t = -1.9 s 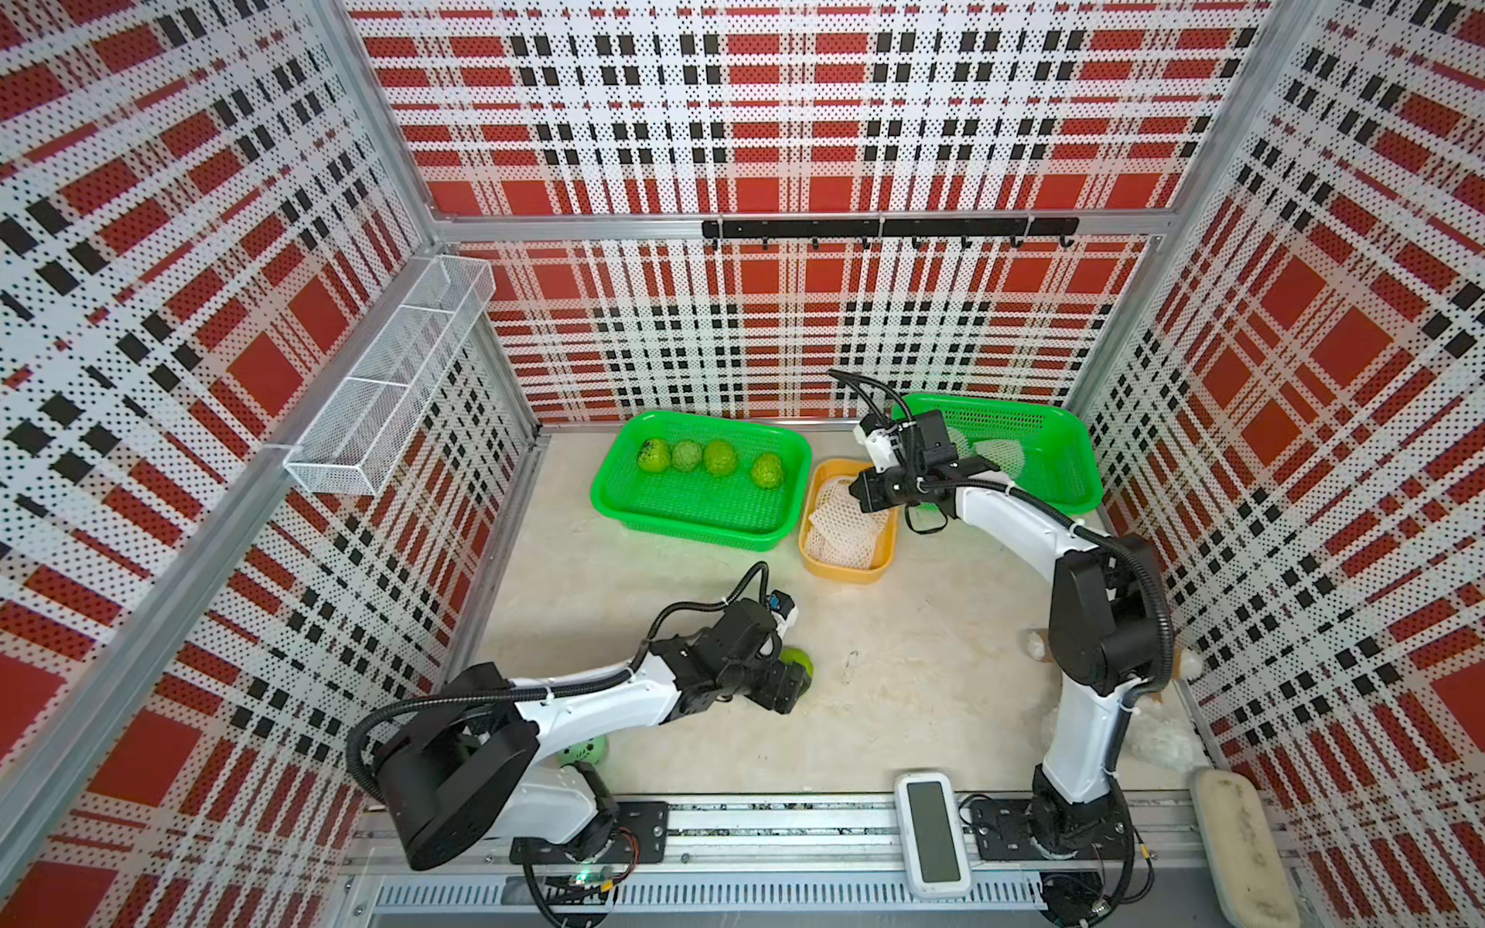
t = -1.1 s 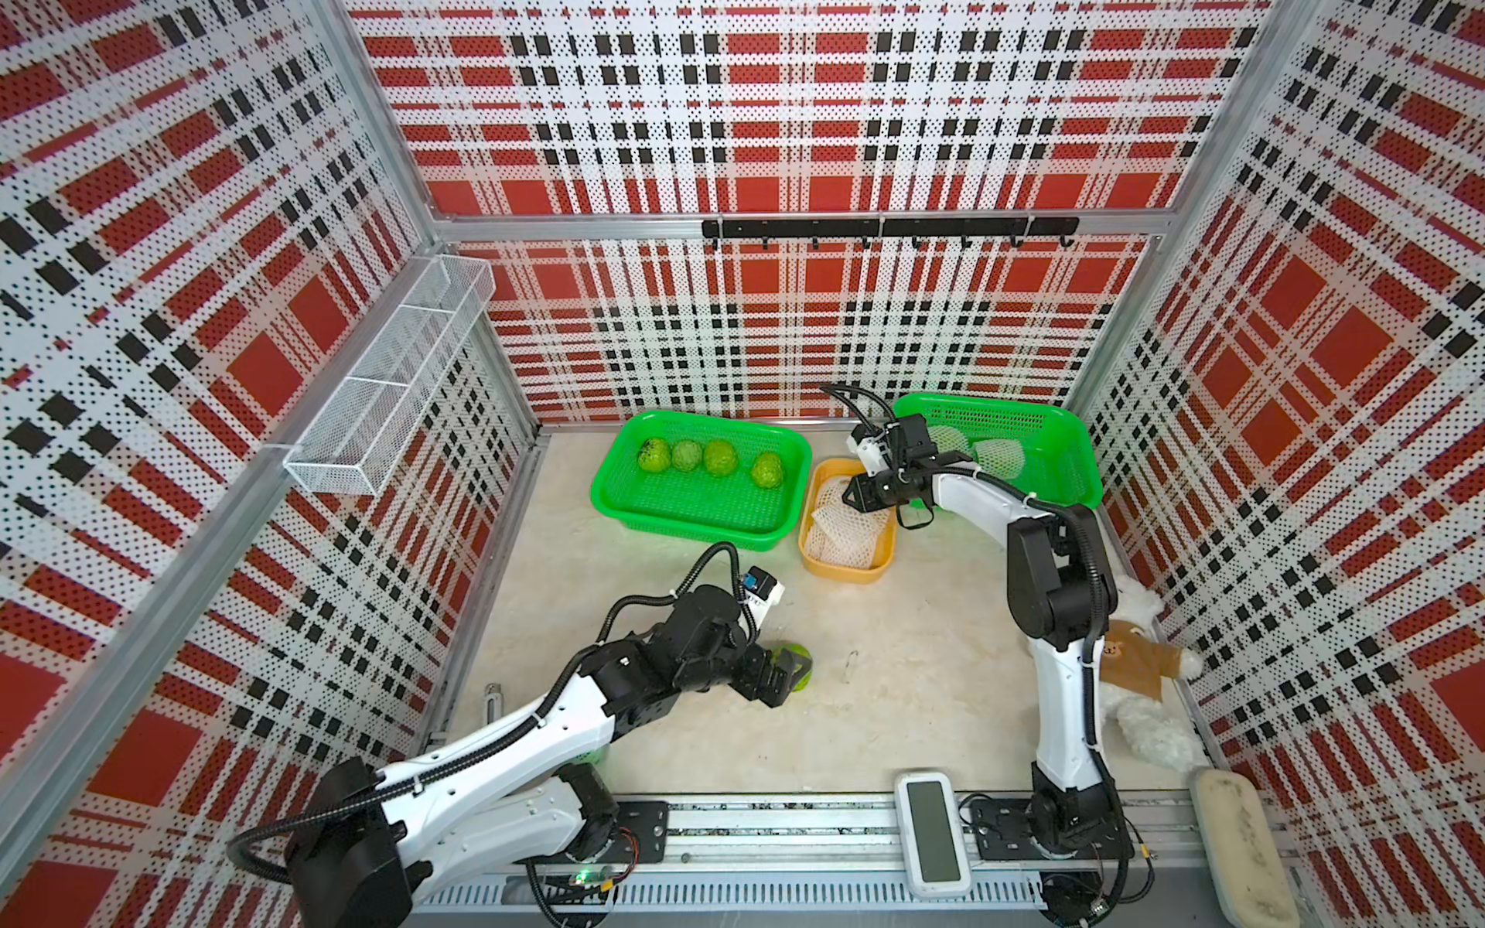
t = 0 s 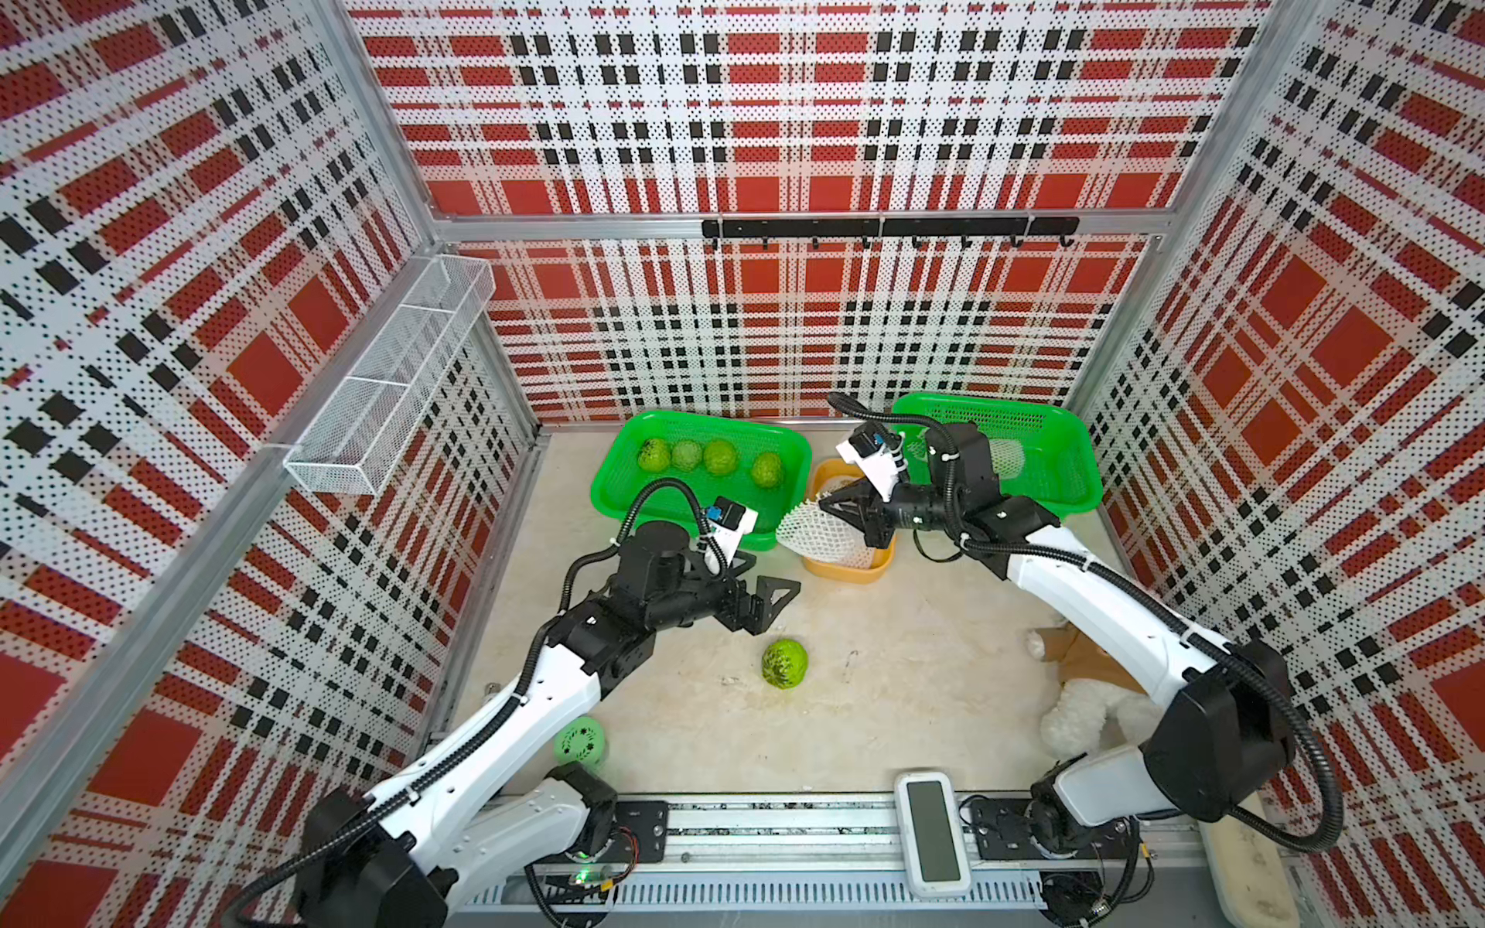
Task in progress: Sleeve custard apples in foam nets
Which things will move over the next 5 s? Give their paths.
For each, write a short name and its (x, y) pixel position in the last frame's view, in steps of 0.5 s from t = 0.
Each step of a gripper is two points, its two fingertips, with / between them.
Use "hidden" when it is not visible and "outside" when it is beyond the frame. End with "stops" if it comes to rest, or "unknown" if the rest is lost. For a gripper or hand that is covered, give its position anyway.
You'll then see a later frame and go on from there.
white foam net: (819, 531) (803, 552) (802, 554) (796, 547) (797, 550) (817, 585) (824, 595) (816, 539) (803, 464) (786, 446) (782, 453)
robot's left gripper: (756, 560)/(797, 588) (759, 551)/(788, 572) (771, 558)/(782, 567) (774, 564)/(775, 565) (776, 565)/(777, 566) (799, 595)/(800, 597) (801, 591)/(804, 597) (763, 545)/(802, 586) (759, 544)/(780, 560) (772, 520)/(782, 530) (760, 487)/(771, 499)
robot's right gripper: (820, 506)/(821, 503) (803, 527)/(805, 523) (800, 529)/(804, 522) (800, 535)/(816, 506) (826, 541)/(840, 507) (832, 582)/(832, 557) (834, 573)/(834, 570) (828, 532)/(829, 530) (826, 438)/(827, 438) (814, 424)/(815, 425) (804, 435)/(804, 435)

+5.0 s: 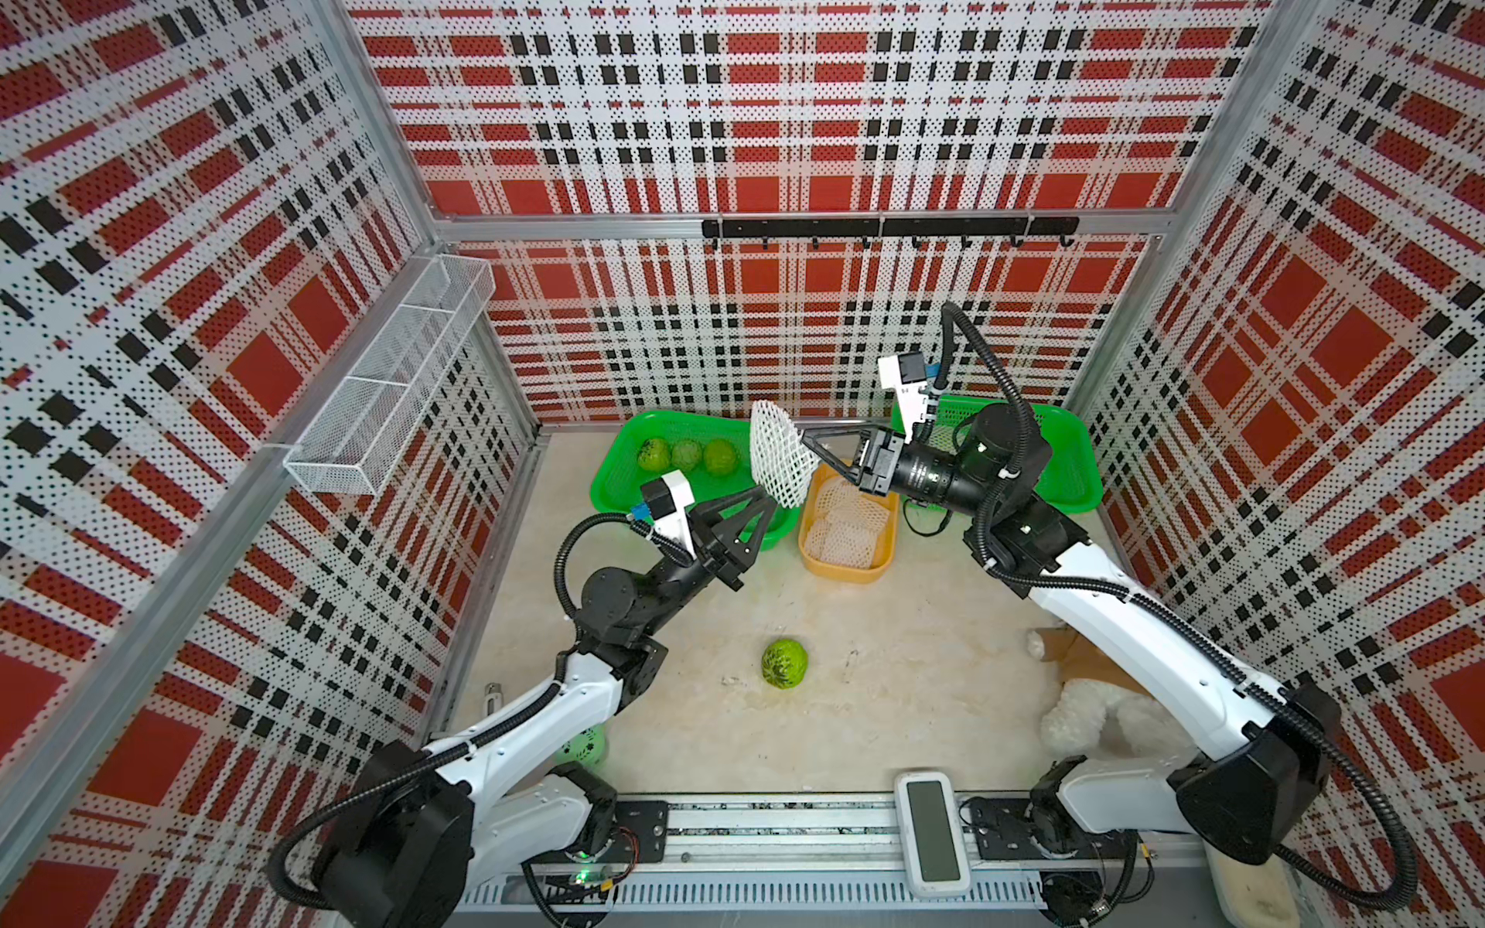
white foam net: (782, 452) (777, 457) (770, 458) (767, 466) (773, 476) (774, 539) (771, 611) (773, 649) (778, 651) (783, 661) (779, 667)
robot's left gripper: (760, 488)/(771, 499) (771, 512)/(778, 520) (774, 496)/(778, 501) (760, 486)/(764, 494) (743, 467)/(765, 515) (681, 546)/(721, 567) (665, 563)/(714, 573) (671, 562)/(720, 571) (679, 570)/(726, 580) (707, 595)/(751, 611) (743, 649)/(789, 681)
robot's right gripper: (804, 434)/(805, 434) (804, 434)/(805, 434) (800, 437)/(800, 437) (798, 441)/(799, 440) (792, 467)/(792, 466) (817, 488)/(818, 487) (778, 598)/(779, 597) (783, 643)/(784, 641) (786, 632)/(787, 630) (800, 654)/(801, 653) (786, 656)/(786, 655)

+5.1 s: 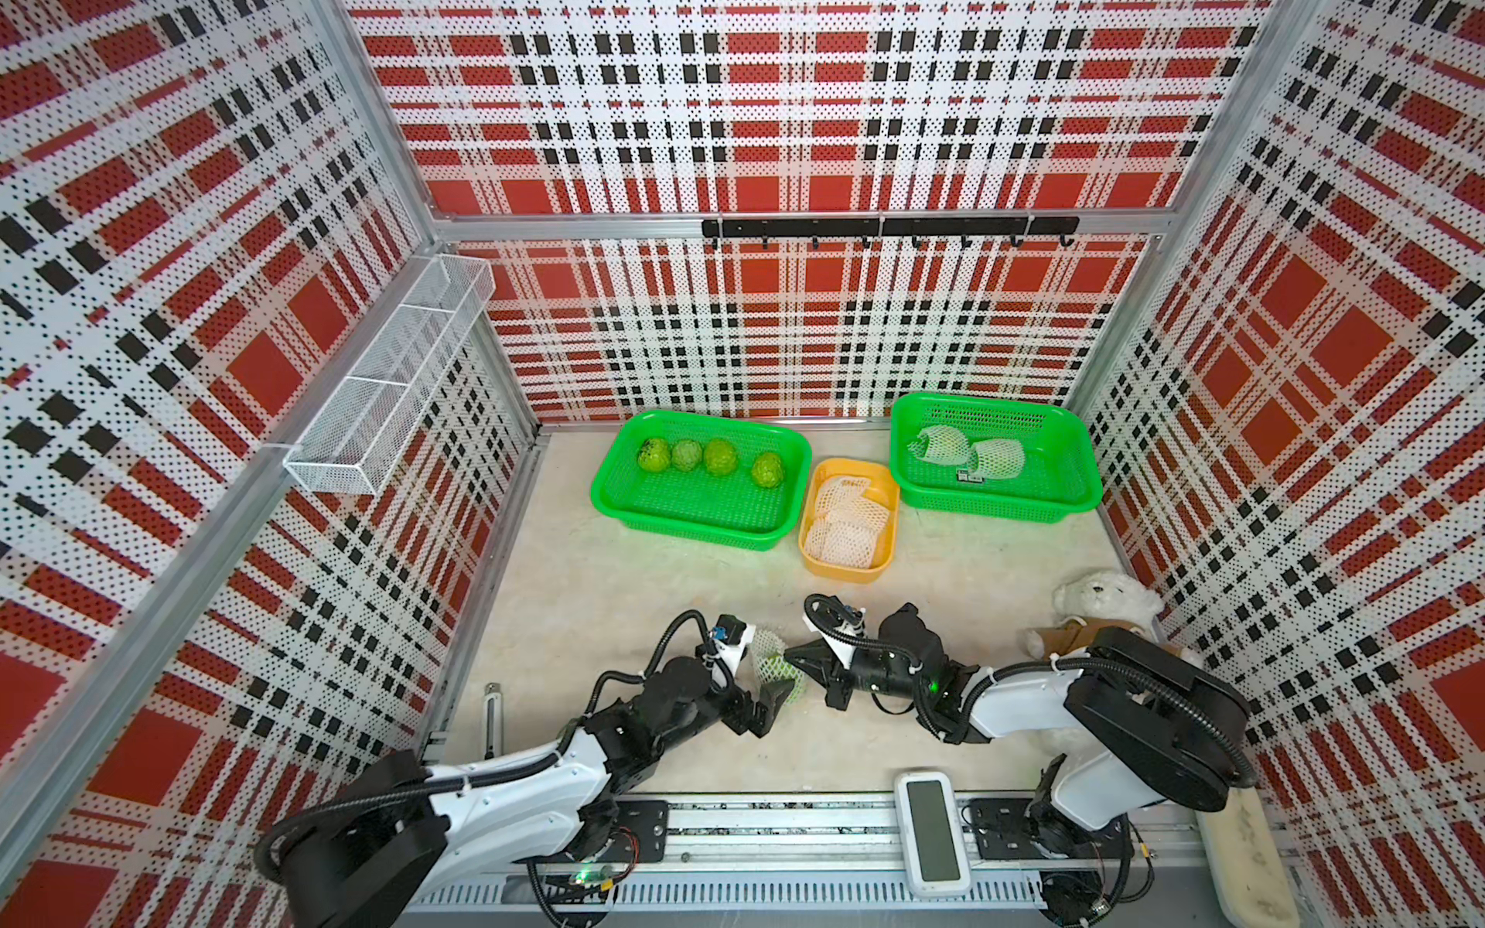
green custard apple: (777, 673) (780, 668) (780, 659) (775, 634) (768, 603) (780, 604) (781, 619) (787, 629) (791, 629) (796, 619) (805, 594)
white foam net: (777, 668) (782, 664) (782, 656) (777, 632) (768, 599) (775, 595) (777, 613) (785, 624) (789, 622) (789, 610) (798, 582)
robot's left gripper: (747, 652)/(792, 683) (759, 656)/(802, 688) (768, 654)/(800, 678) (763, 640)/(793, 663) (757, 595)/(785, 609) (767, 603)/(790, 608) (768, 625)/(789, 632) (778, 635)/(798, 649) (779, 631)/(799, 646) (776, 625)/(800, 646) (756, 600)/(783, 616)
robot's right gripper: (785, 658)/(786, 656) (790, 668)/(790, 666) (789, 673)/(796, 659) (811, 661)/(836, 610) (811, 662)/(834, 597) (790, 639)/(813, 577) (783, 653)/(801, 585) (785, 666)/(789, 597) (790, 660)/(791, 607) (787, 648)/(792, 599) (793, 614)/(807, 567)

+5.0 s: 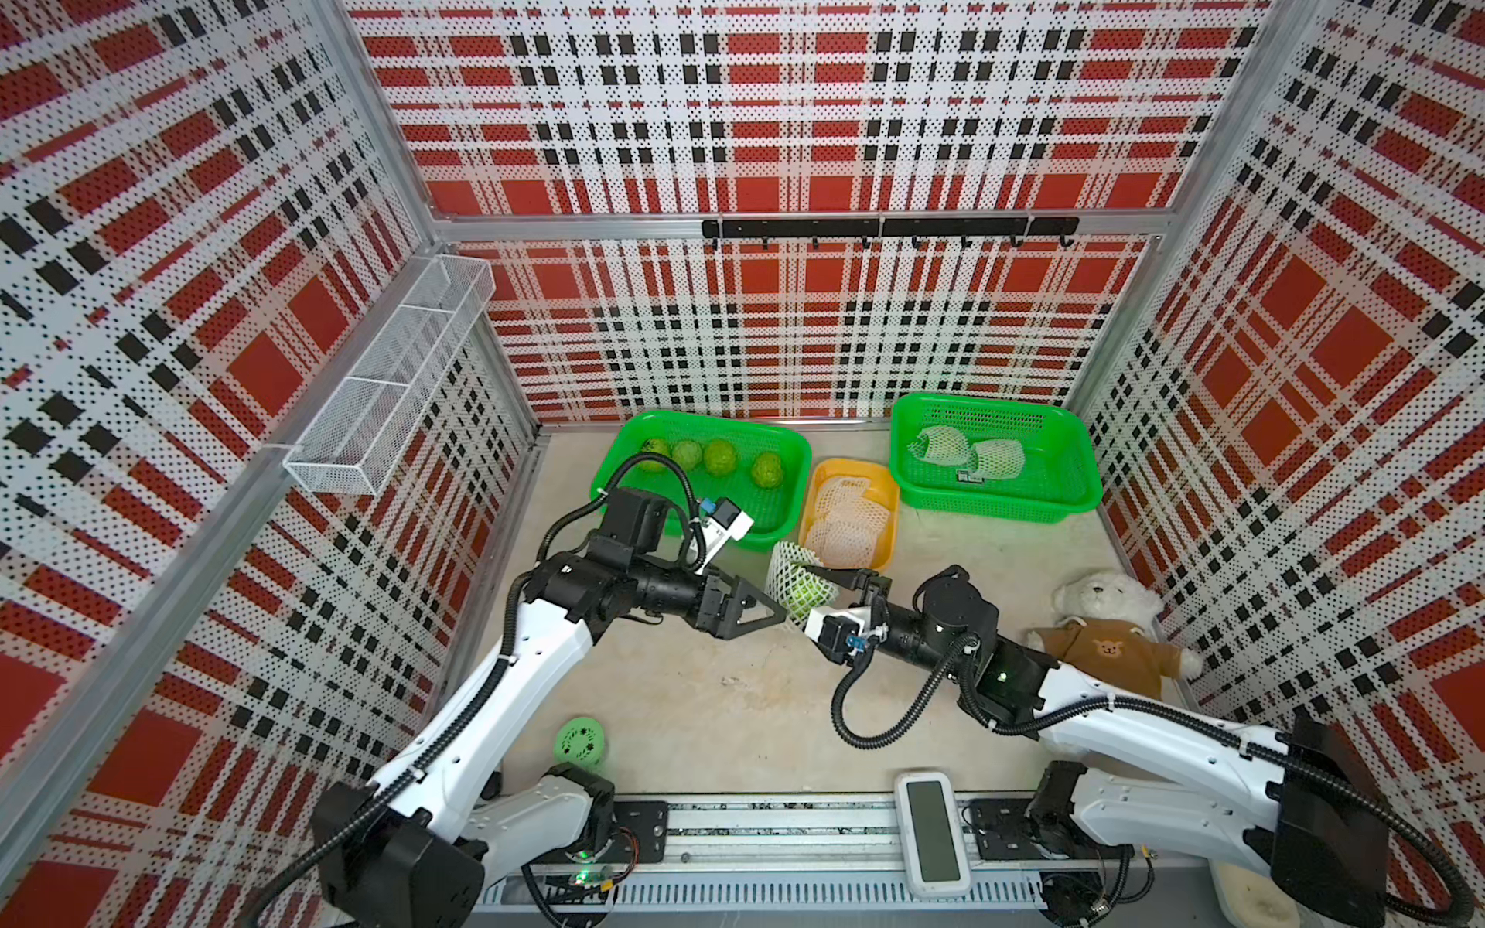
green custard apple: (805, 594) (910, 491) (944, 461) (937, 473) stops
white foam net: (798, 582) (904, 485) (941, 457) (936, 470) stops
green custard apple: (719, 457) (719, 457) (719, 457) (719, 457) hidden (719, 457) hidden hidden hidden hidden (759, 610)
robot's left gripper: (756, 600)/(783, 616) (722, 549)/(746, 560) (713, 537)/(743, 549) (732, 509)/(777, 519) (726, 471)/(772, 472) (715, 438)/(759, 441) (700, 453)/(741, 457) (709, 457)/(741, 460) (711, 460)/(742, 462) (713, 463)/(747, 467) (737, 609)/(772, 620)
robot's right gripper: (793, 614)/(807, 568) (895, 441)/(935, 426) (938, 454)/(974, 455) (919, 468)/(953, 476) (917, 470)/(966, 481) (926, 454)/(978, 462) (884, 448)/(938, 445) (831, 477)/(875, 474) (827, 471)/(848, 470) (826, 479)/(843, 477) (842, 495)/(844, 495)

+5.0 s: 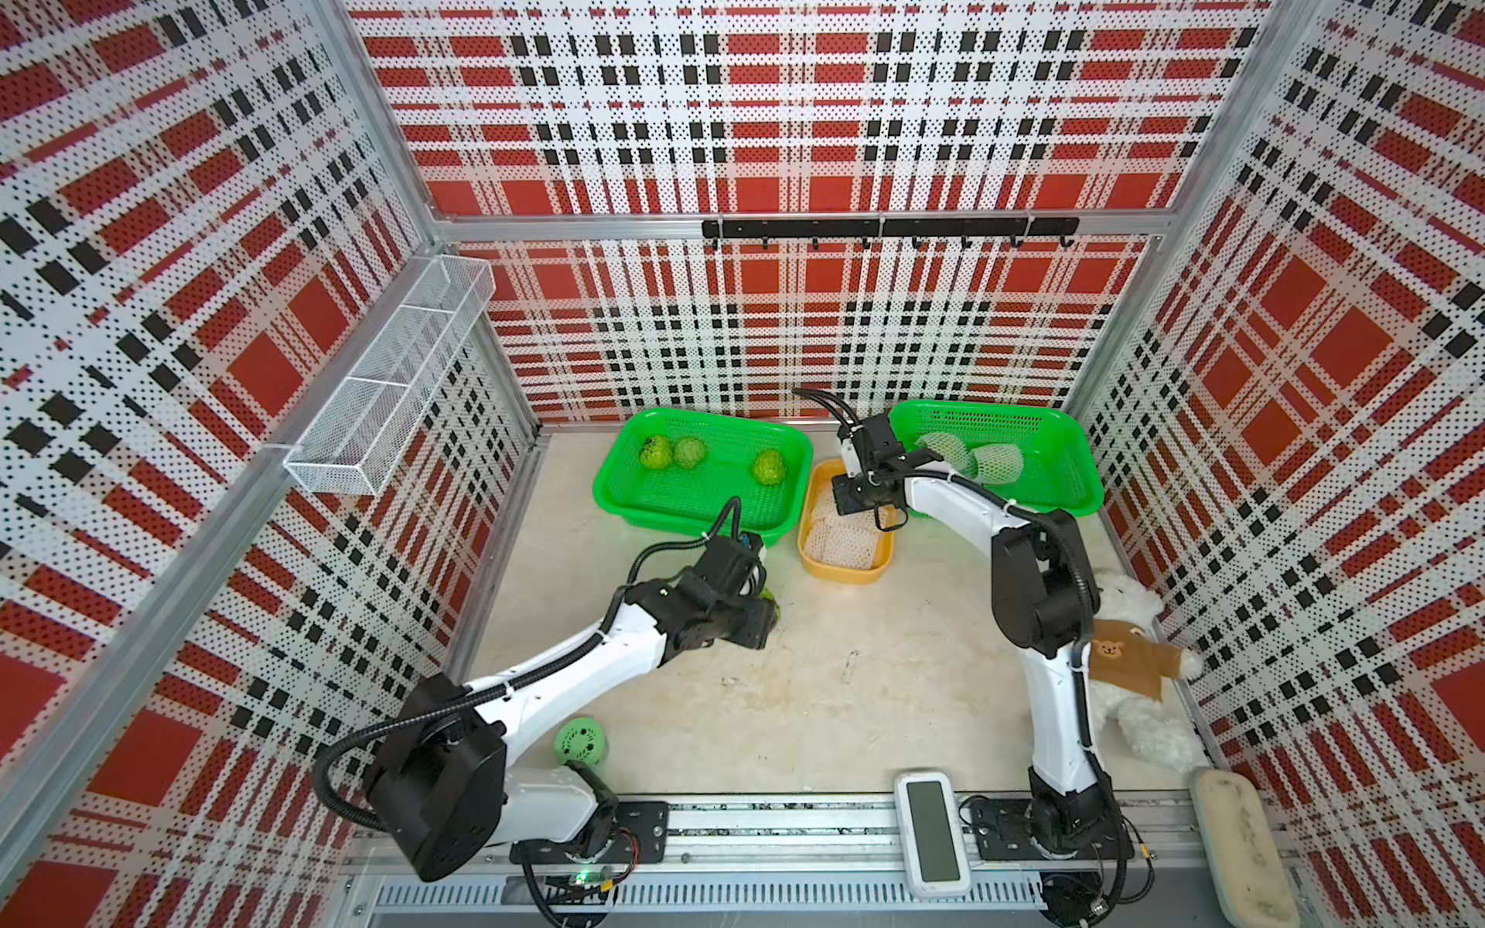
green custard apple: (759, 610) (763, 666) hidden (761, 677) (733, 703) stops
white foam net: (845, 515) (840, 494) (833, 538) (798, 557) (780, 564) (794, 589) (797, 600) (794, 603) (787, 590) (768, 582) (713, 624)
robot's left gripper: (737, 609)/(772, 620) (747, 662)/(783, 672) (779, 625)/(816, 648) (779, 585)/(797, 596) (768, 582)/(769, 583) (768, 609)/(769, 611) (767, 615)/(767, 617) (767, 618)/(767, 620) (765, 617)/(765, 619) (747, 576)/(748, 577) (706, 633)/(708, 633)
robot's right gripper: (842, 495)/(844, 495) (851, 477)/(853, 476) (848, 526)/(849, 524) (819, 550)/(820, 548) (852, 520)/(866, 496) (878, 548)/(876, 538) (848, 596)/(847, 594) (816, 625)/(815, 622) (806, 601)/(809, 558) (865, 588)/(877, 549) (840, 602)/(855, 572)

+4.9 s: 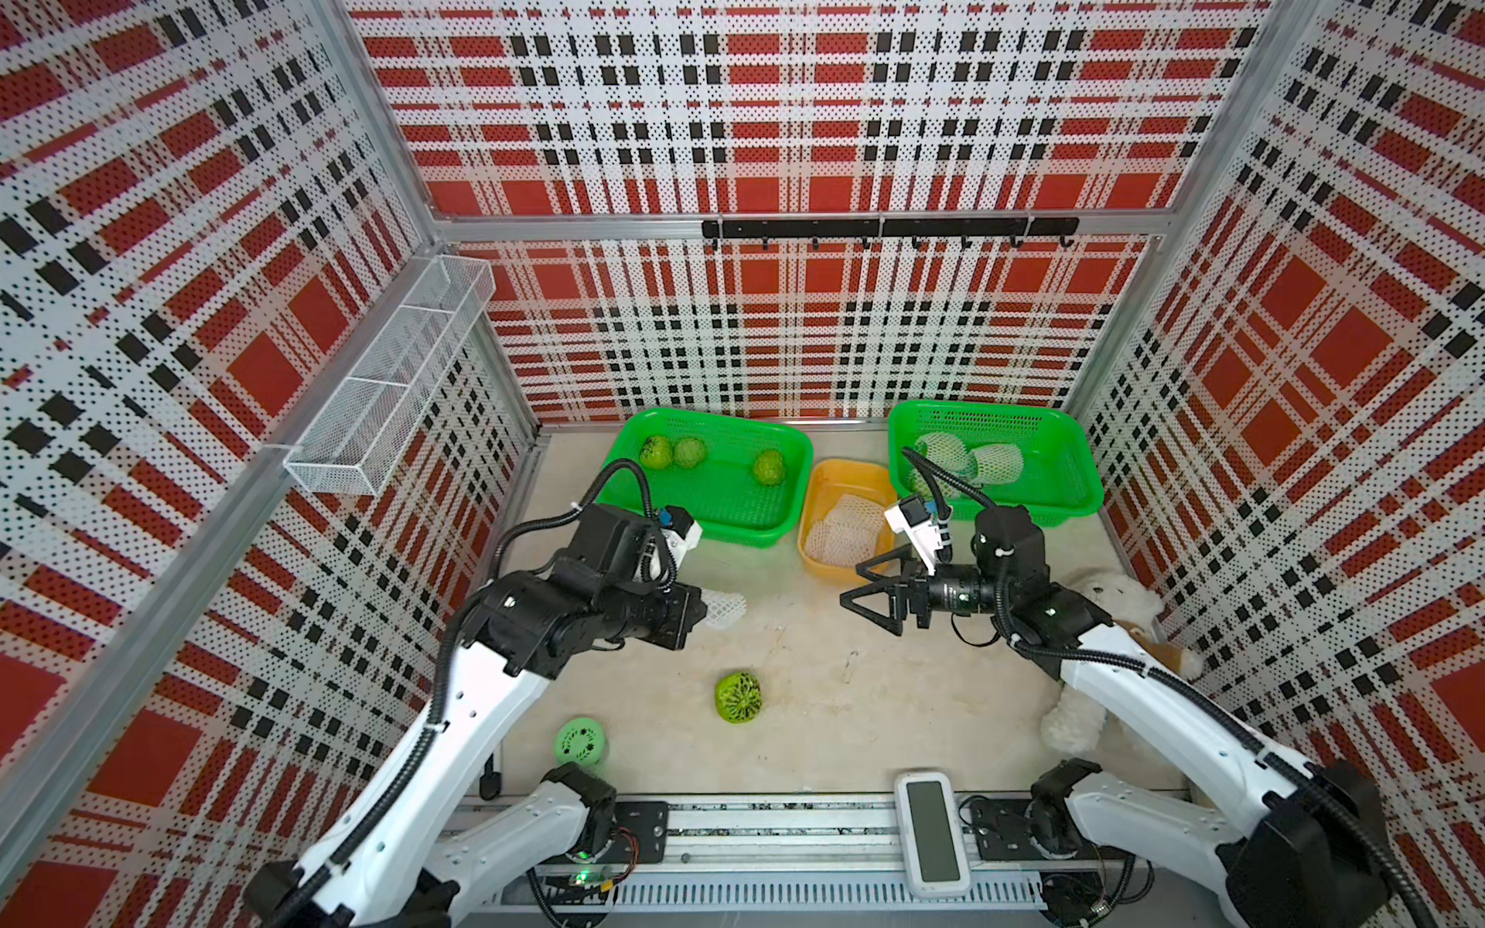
white foam net: (712, 610) (715, 677) (731, 675) (722, 675) (727, 678) (738, 680) (730, 678) (729, 679) (739, 688) stops
robot's left gripper: (704, 612)/(706, 613) (722, 672)/(724, 673) (747, 666)/(749, 667) (721, 652)/(723, 652) (736, 661)/(738, 661) (731, 655)/(733, 656) (751, 674)/(752, 675) (733, 643)/(735, 643) (745, 682)/(747, 683) (741, 648)/(742, 649) (745, 683)/(747, 683)
robot's right gripper: (841, 598)/(857, 570) (829, 626)/(846, 589) (828, 635)/(847, 594) (828, 638)/(848, 596) (829, 642)/(849, 601) (830, 645)/(852, 605) (829, 646)/(850, 605) (828, 647)/(849, 606) (825, 652)/(845, 612) (823, 652)/(843, 611) (817, 668)/(833, 621)

